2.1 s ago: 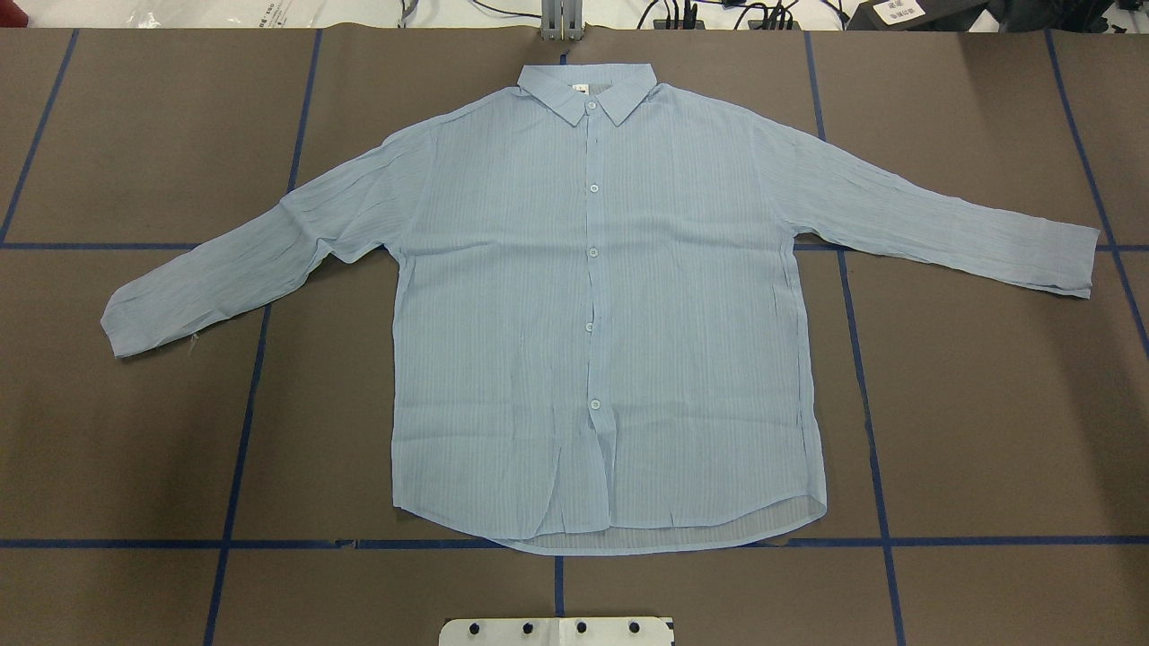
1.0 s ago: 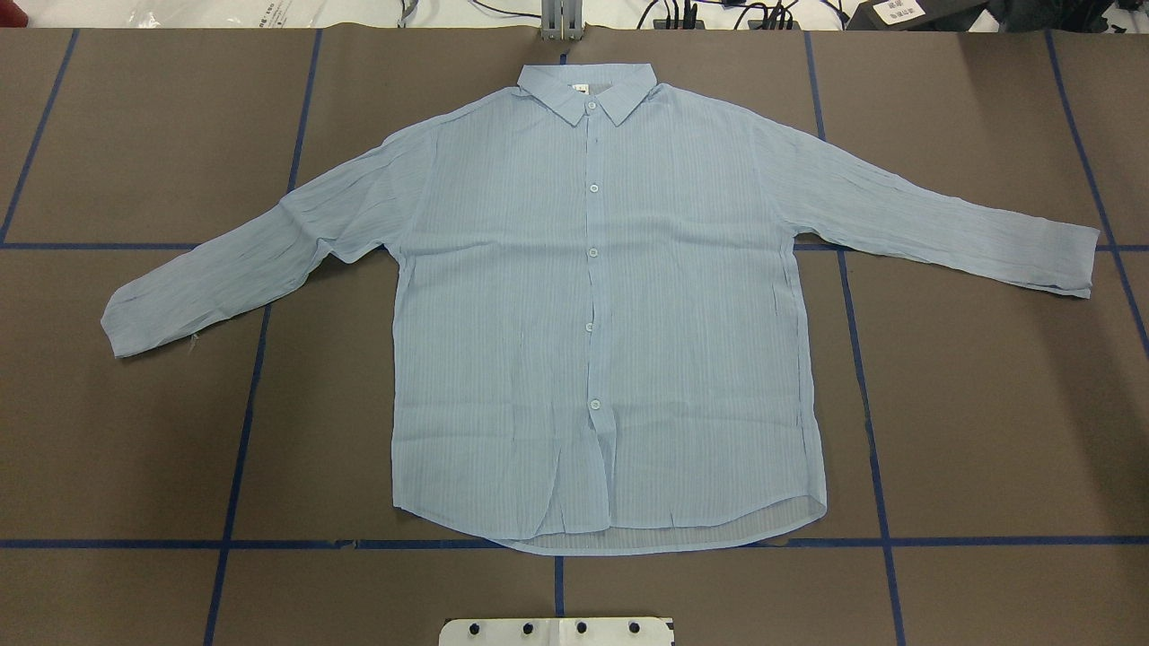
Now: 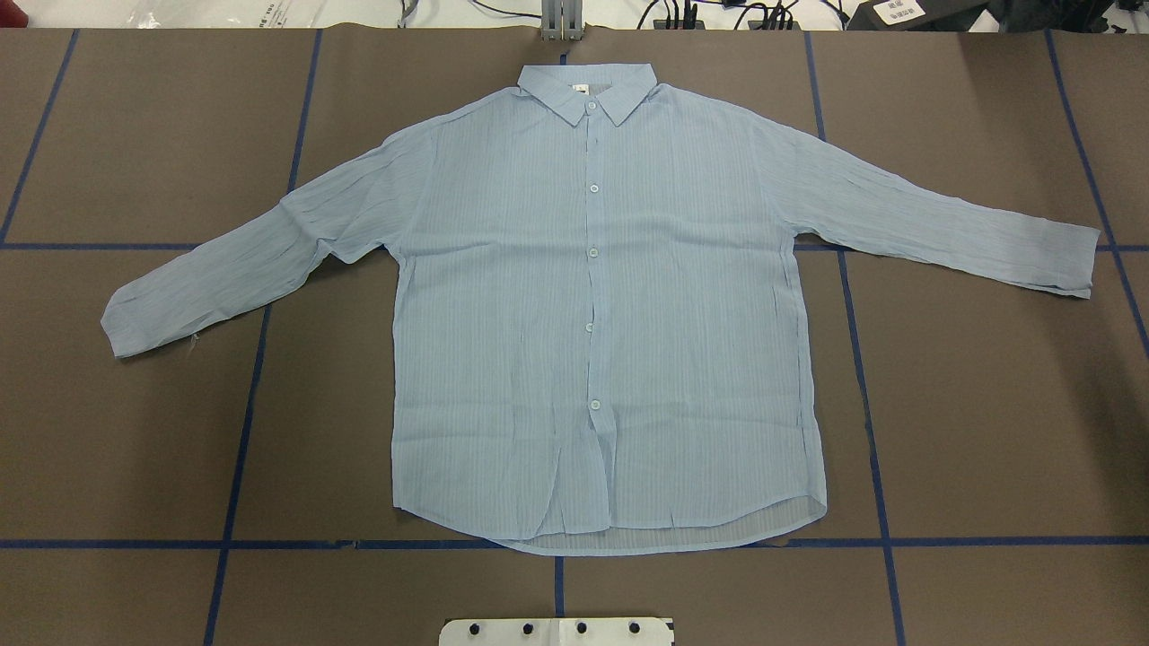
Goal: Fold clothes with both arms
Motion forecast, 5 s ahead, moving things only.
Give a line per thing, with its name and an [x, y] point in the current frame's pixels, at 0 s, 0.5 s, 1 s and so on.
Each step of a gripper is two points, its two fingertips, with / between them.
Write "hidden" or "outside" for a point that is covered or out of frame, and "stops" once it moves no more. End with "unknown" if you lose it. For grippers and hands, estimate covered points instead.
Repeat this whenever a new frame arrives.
robot's left gripper: outside outside outside outside/[2, 164] stops
robot's right gripper: outside [1133, 224]/outside [1094, 218]/[1140, 194] [1084, 220]/[1126, 191] [1074, 235]/[1110, 211] [1062, 237]/[1095, 215] [1066, 243]/[1097, 223] [1069, 246]/[1095, 230] [1080, 227]/[1080, 227] [1058, 172]/[1058, 172] [902, 187]/[902, 187]

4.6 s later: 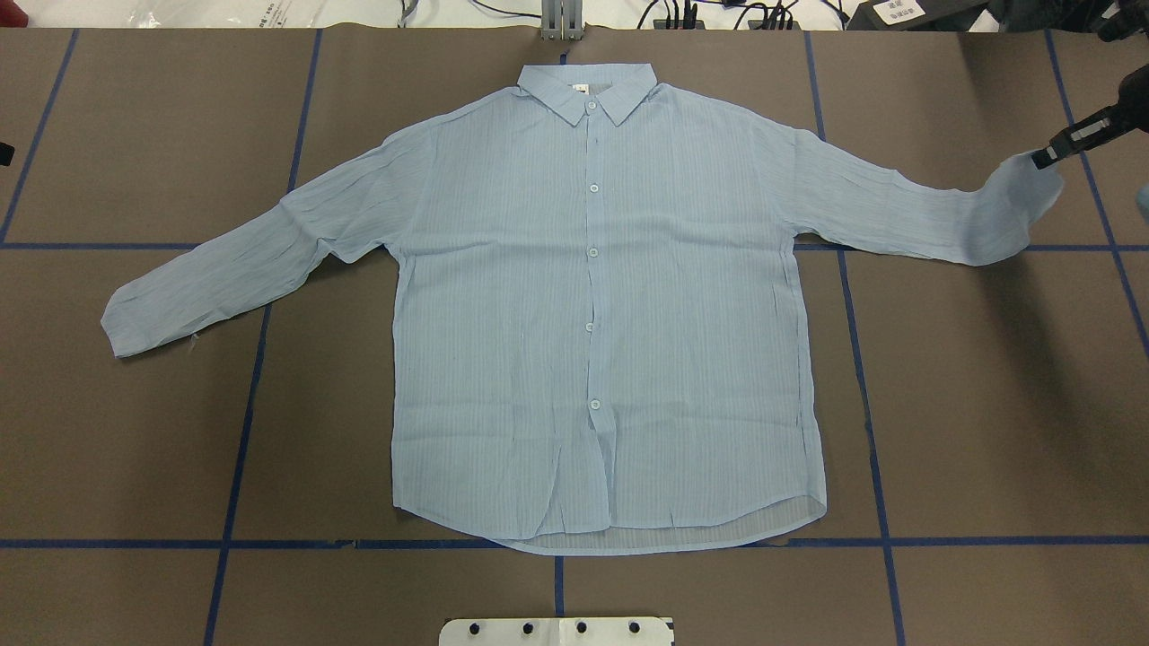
light blue button-up shirt: [596, 298] [586, 300] [575, 303] [565, 305] stops
robot's left gripper: outside/[8, 158] outside/[7, 160] outside/[7, 167] outside/[3, 172] outside/[3, 173] outside/[3, 172] outside/[3, 173] outside/[9, 171] [15, 171]/[76, 175] [65, 261]/[126, 251] [46, 299]/[108, 289]
robot's right gripper: [1031, 164]/[1032, 164] [852, 202]/[852, 202] [691, 197]/[691, 197] [588, 155]/[589, 155] [545, 155]/[545, 155] [517, 166]/[518, 166] [501, 166]/[503, 166] [463, 156]/[509, 153] [468, 140]/[535, 137] [559, 131]/[629, 132] [660, 148]/[730, 142]

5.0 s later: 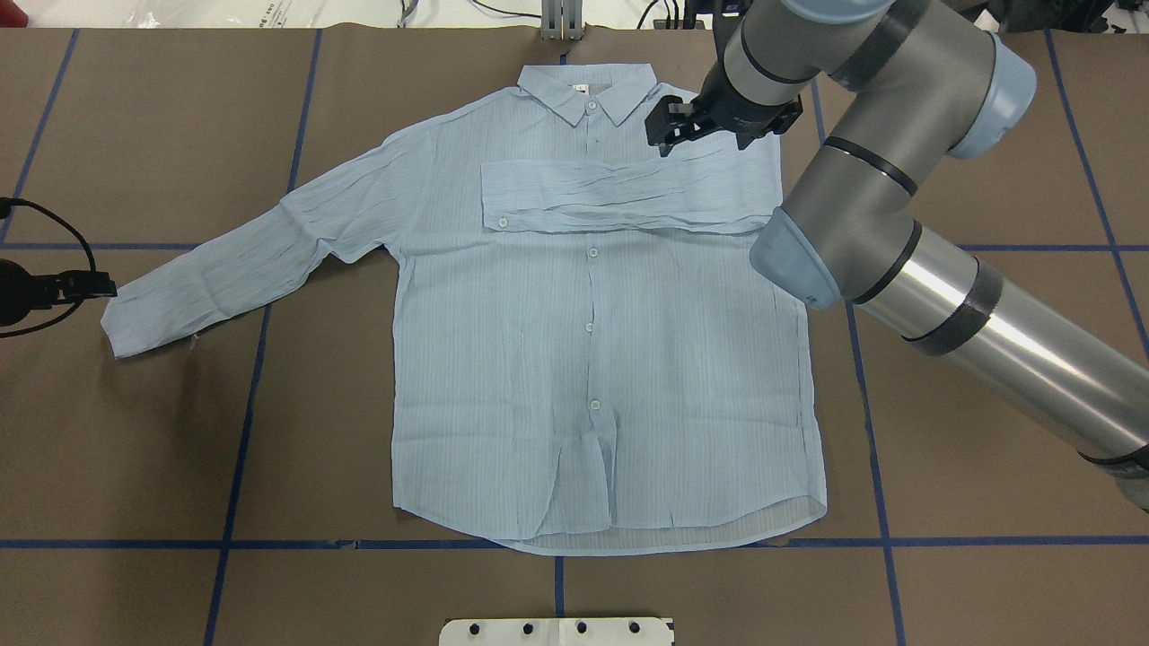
light blue button-up shirt: [560, 305] [560, 305] [560, 305] [560, 305] [560, 305] [560, 305] [563, 305] [571, 305] [579, 305] [588, 308] [597, 311]
robot's left gripper: [51, 300]/[112, 289] [90, 305]/[141, 298] [87, 309]/[134, 303] [95, 308]/[128, 304] [95, 312]/[125, 308] [113, 310]/[114, 310] [128, 296]/[128, 296] [228, 199]/[228, 199] [341, 113]/[341, 113] [535, 51]/[535, 51] [607, 98]/[607, 98]
robot's right gripper: [663, 149]/[734, 143] [677, 154]/[748, 146] [677, 155]/[748, 147] [676, 157]/[747, 148] [676, 158]/[747, 149] [677, 157]/[747, 149] [709, 162]/[779, 155] [825, 194]/[893, 180] [924, 215]/[994, 200] [957, 217]/[1027, 206] [963, 218]/[1033, 207]

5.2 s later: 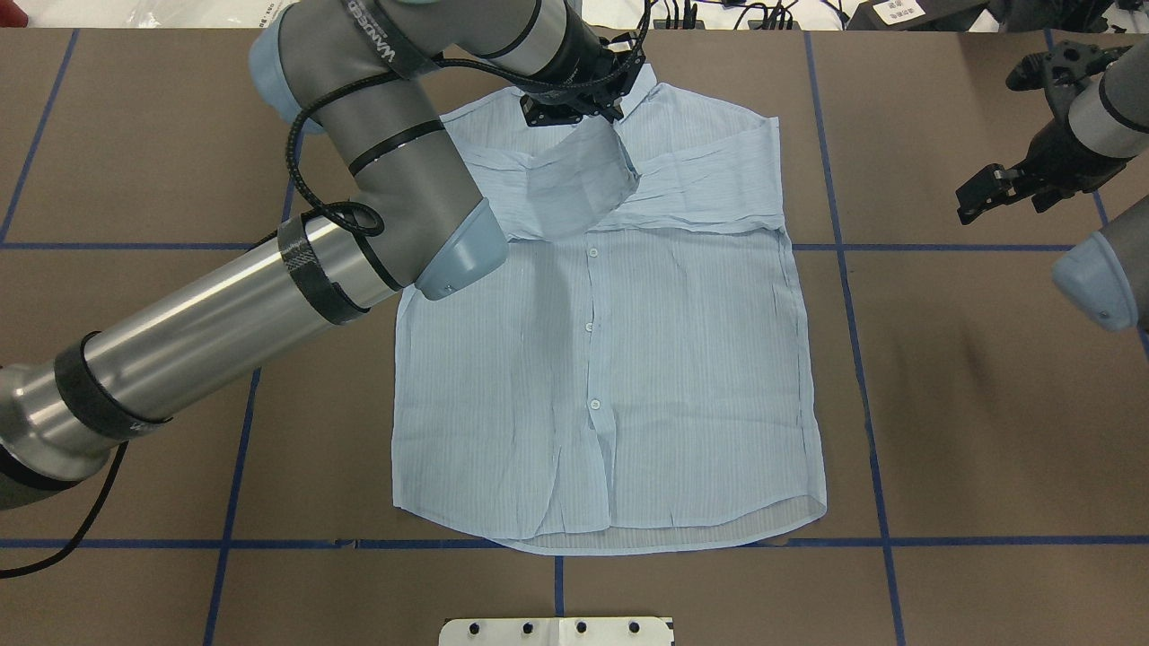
robot's left gripper: [617, 113]/[617, 113] [674, 141]/[674, 141] [681, 180]/[683, 180] [698, 224]/[743, 206] [638, 236]/[695, 213] [503, 273]/[570, 258] [398, 322]/[467, 312] [382, 334]/[451, 324] stops
robot's right gripper: [963, 218]/[1033, 207] [963, 218]/[1032, 206] [966, 212]/[1035, 201] [964, 206]/[1034, 195] [940, 205]/[1009, 200] [884, 269]/[951, 269] [800, 370]/[868, 373] [776, 450]/[846, 453] [784, 473]/[851, 475] [784, 481]/[838, 482] [790, 486]/[831, 487]

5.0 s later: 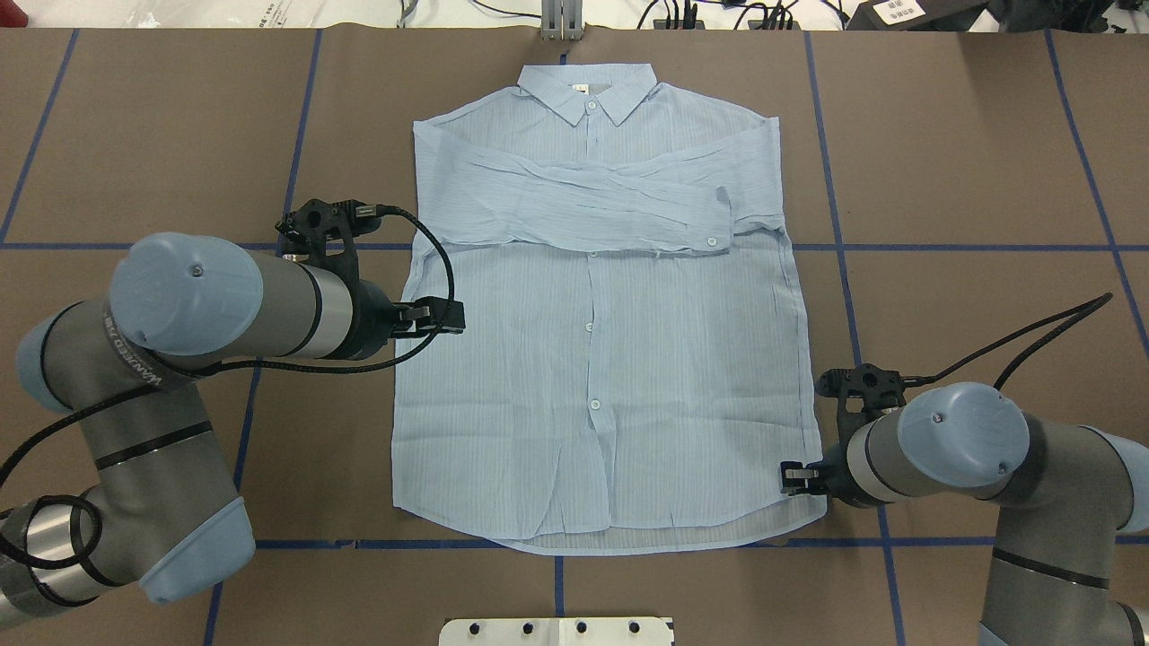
robot's left gripper: [389, 333]/[457, 324] [389, 334]/[458, 324] [391, 339]/[459, 330] [390, 352]/[457, 344] [379, 430]/[447, 422] [375, 469]/[438, 462] [381, 474]/[428, 470] [387, 486]/[425, 483] [388, 494]/[422, 491] [390, 495]/[417, 493] [396, 495]/[411, 493]
robot's right gripper: [790, 487]/[831, 488] [792, 493]/[831, 494] [802, 493]/[821, 494] [812, 490]/[812, 490] [810, 485]/[810, 485] [806, 481]/[806, 481] [809, 475]/[809, 475] [811, 471]/[812, 471] [813, 469]/[813, 469] stops

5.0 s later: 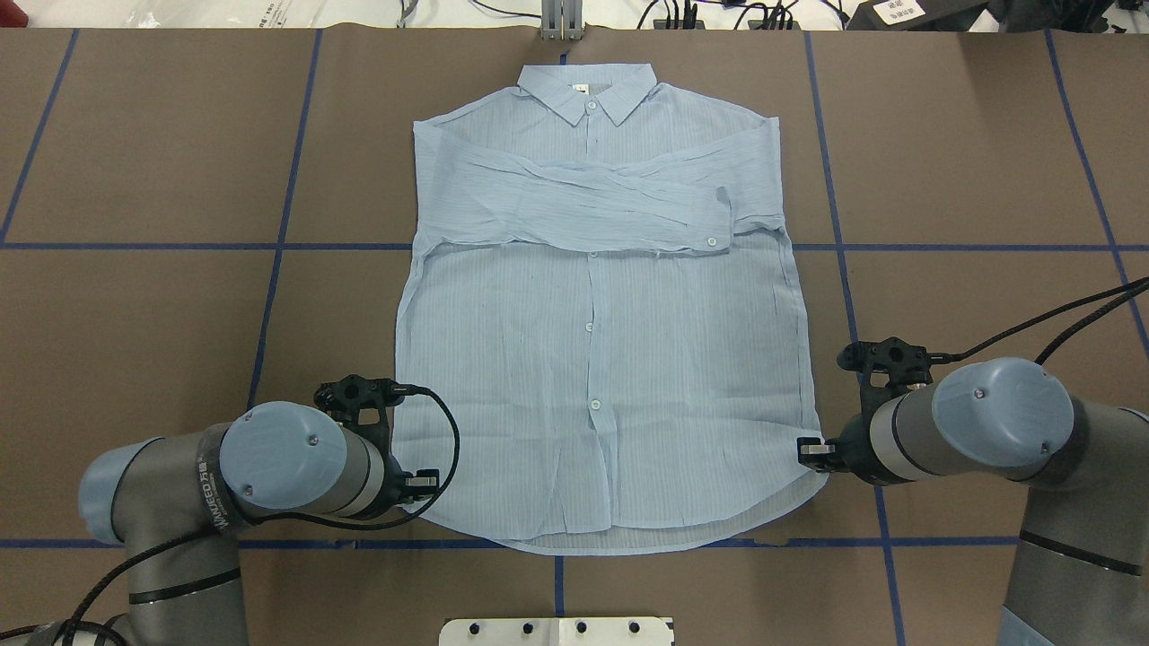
light blue button-up shirt: [603, 314] [603, 314] [603, 313] [603, 291] [602, 262] [602, 238] [603, 226] [598, 208] [599, 192] stops
robot's left gripper: [397, 495]/[412, 493] [402, 494]/[410, 494] [404, 492]/[405, 492] [396, 481]/[397, 481] [389, 392]/[390, 392] [375, 348]/[376, 348] [386, 316]/[387, 316] [374, 202]/[374, 202] [400, 121]/[401, 121] [401, 112]/[402, 112] [405, 109]/[406, 109]
robot's right gripper: [819, 464]/[820, 464] [821, 463]/[822, 463] [821, 454]/[822, 454] [828, 412]/[828, 412] [824, 335]/[825, 335] [836, 267]/[837, 267] [829, 225]/[829, 225] [817, 156]/[818, 156] [798, 101]/[798, 102] [773, 71]/[773, 71] [781, 69]/[782, 69]

